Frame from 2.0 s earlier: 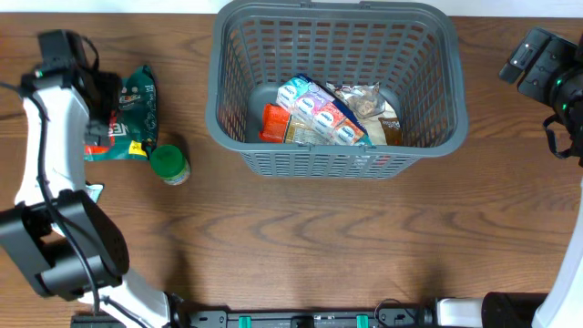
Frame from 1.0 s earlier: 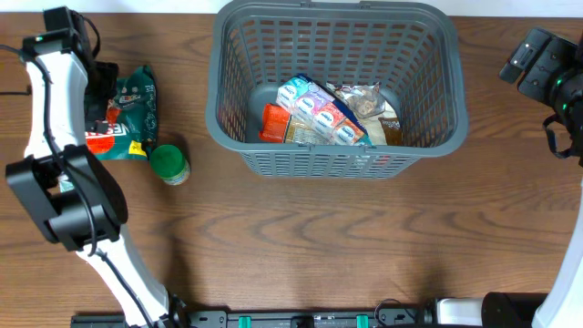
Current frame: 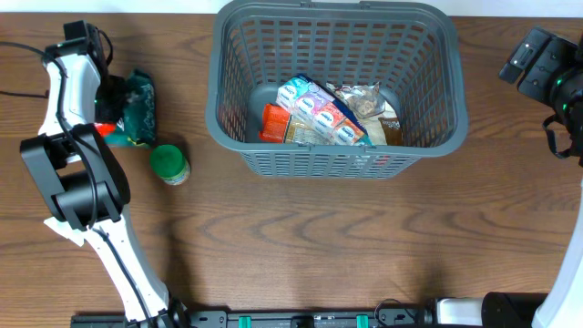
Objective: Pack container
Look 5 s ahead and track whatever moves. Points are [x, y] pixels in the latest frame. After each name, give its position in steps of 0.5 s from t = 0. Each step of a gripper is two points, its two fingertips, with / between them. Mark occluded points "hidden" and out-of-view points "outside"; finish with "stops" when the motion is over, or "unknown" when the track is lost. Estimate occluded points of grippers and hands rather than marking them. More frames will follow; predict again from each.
green coffee bag: [119, 109] [114, 89] [120, 61] [166, 2] [309, 44] [300, 70] [293, 92] [287, 110] stops
robot's left gripper: [113, 120]/[115, 113] [111, 112]/[112, 110] [76, 37]/[77, 34] outside [290, 40]/[292, 41] [284, 71]/[286, 72] [279, 84]/[282, 84] [266, 61]/[300, 69] [153, 68]/[203, 70] [87, 130]/[134, 118] [125, 143]/[165, 129]

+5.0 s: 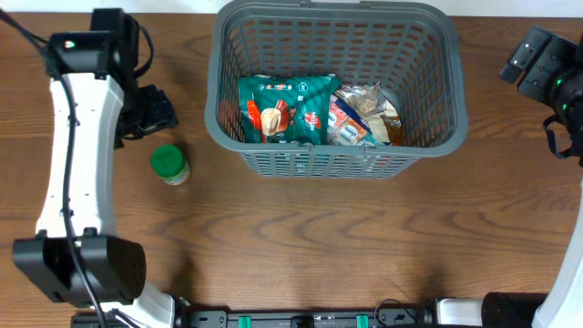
green-lidded jar: [170, 165] [170, 165] [170, 165] [170, 165] [170, 165] [170, 165] [170, 165] [170, 165] [169, 163] [168, 158] [242, 30]
robot's left gripper: [125, 143]/[165, 129] [152, 159]/[186, 147] [151, 166]/[185, 155] [141, 163]/[174, 150] [143, 162]/[176, 149] [149, 175]/[181, 162] [149, 169]/[181, 156] [151, 171]/[182, 159] [159, 168]/[175, 161] [145, 131]/[164, 124] [150, 17]/[174, 13]

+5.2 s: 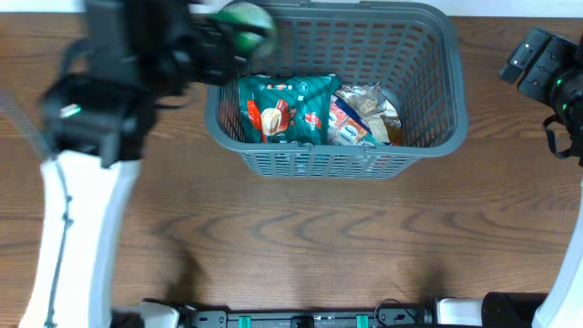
green-lidded jar: [242, 30] hidden hidden [345, 102] stops
small pale teal packet: hidden hidden [75, 211] hidden [75, 211] [75, 211] [75, 211] [75, 211] [77, 210] [77, 170] [92, 97]
robot's left gripper: [232, 32]/[255, 36] [329, 78]/[346, 87] [320, 87]/[357, 105] [193, 41]/[252, 42] [55, 170]/[101, 126] [67, 222]/[100, 183] [36, 246]/[65, 204] [39, 224]/[82, 197] [61, 222]/[97, 209] [82, 206]/[84, 206] [54, 77]/[56, 77]

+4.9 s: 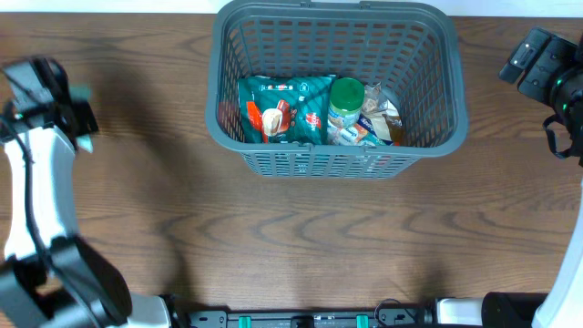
small pale teal packet: [75, 118] [162, 13] [308, 41] [361, 92] [357, 112] [353, 132] [352, 139] stops
robot's left gripper: [64, 112]/[65, 112] outside [320, 51]/[321, 51] [330, 60]/[367, 89] [249, 23]/[302, 43] [75, 54]/[149, 50] [76, 58]/[149, 53] [57, 84]/[135, 77] [63, 157]/[134, 147] [126, 176]/[178, 170] [136, 185]/[185, 180]

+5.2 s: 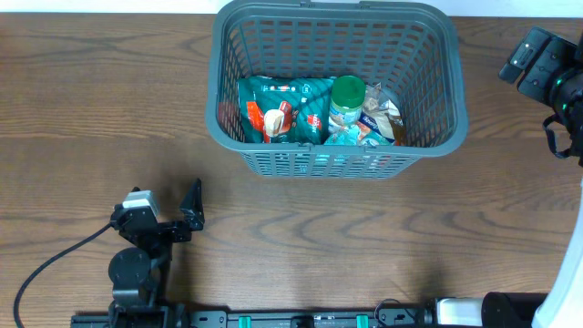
robot's right gripper: [525, 53]/outside [525, 53]/outside [525, 53]/outside [525, 53]/outside [525, 53]/outside [529, 54]/outside [528, 44]/outside [454, 131]/[523, 124] [425, 173]/[481, 168] [413, 186]/[465, 182] [411, 184]/[462, 181]

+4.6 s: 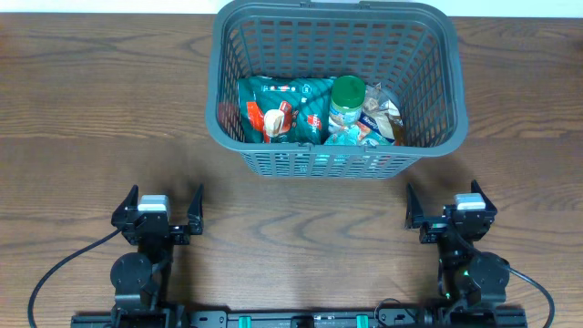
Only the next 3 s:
robot's right gripper: [413, 187]/[464, 183] [411, 184]/[462, 181] [428, 180]/[478, 185] stops

